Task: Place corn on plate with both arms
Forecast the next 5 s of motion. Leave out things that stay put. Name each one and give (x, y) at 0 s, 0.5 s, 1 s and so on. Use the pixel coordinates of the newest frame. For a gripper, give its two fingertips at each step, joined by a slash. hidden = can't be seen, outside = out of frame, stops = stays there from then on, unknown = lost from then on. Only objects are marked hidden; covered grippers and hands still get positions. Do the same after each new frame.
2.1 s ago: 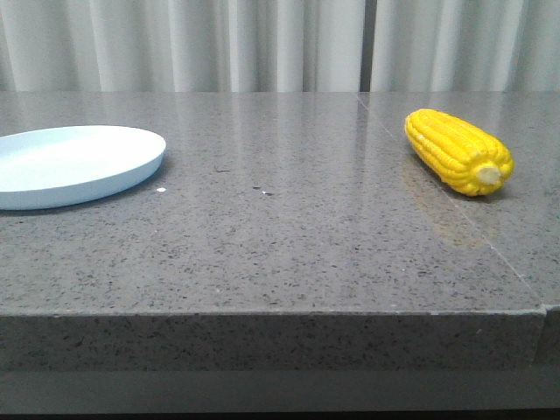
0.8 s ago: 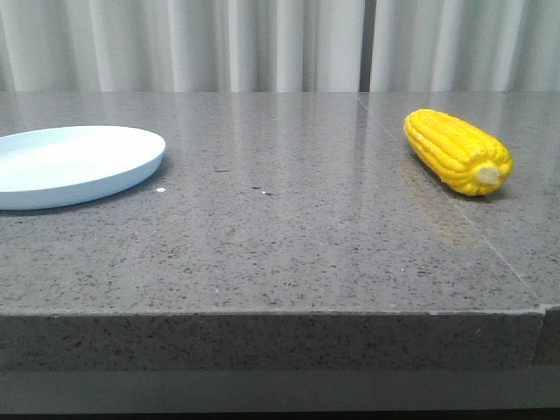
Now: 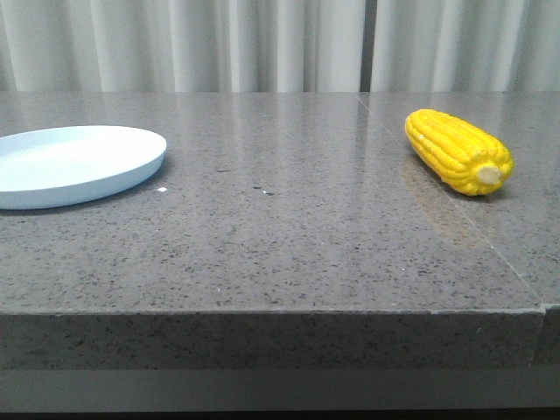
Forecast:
light blue plate: (54, 167) (54, 167) (54, 167) (54, 167) (54, 167) (55, 167) (59, 166) (125, 120) (251, 166) (253, 174) (253, 175)
robot's left gripper: outside outside outside outside outside outside outside (41, 76)/(43, 76) (169, 127)/(171, 127) (148, 91)/(179, 86) outside

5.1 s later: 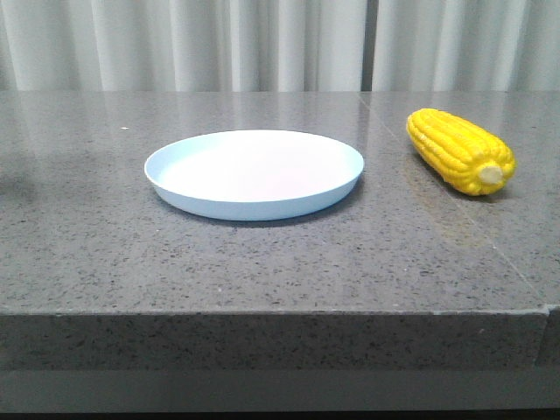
yellow corn cob: (459, 151) (459, 151) (459, 151) (459, 151) (459, 151) (455, 136) (397, 114) (270, 118) (271, 153) stops
robot's right gripper: outside outside outside (554, 28)/outside (439, 138)/(505, 147) (419, 168)/(460, 176) (391, 113)/(432, 116) (246, 139)/(290, 140) (238, 179)/(291, 177) (228, 78)/(297, 84) (284, 58)/(285, 58)

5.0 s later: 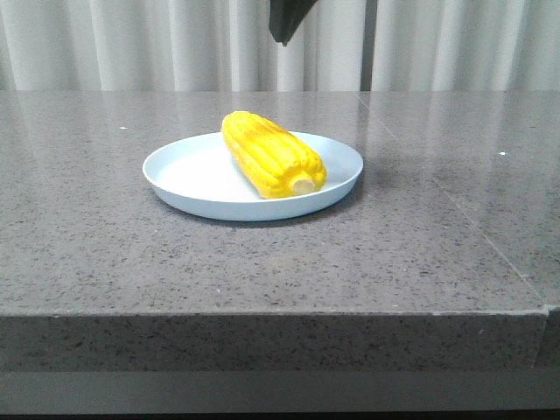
robot's right gripper: (284, 58)/(284, 58) (426, 51)/(426, 51) outside outside outside outside outside outside outside outside outside

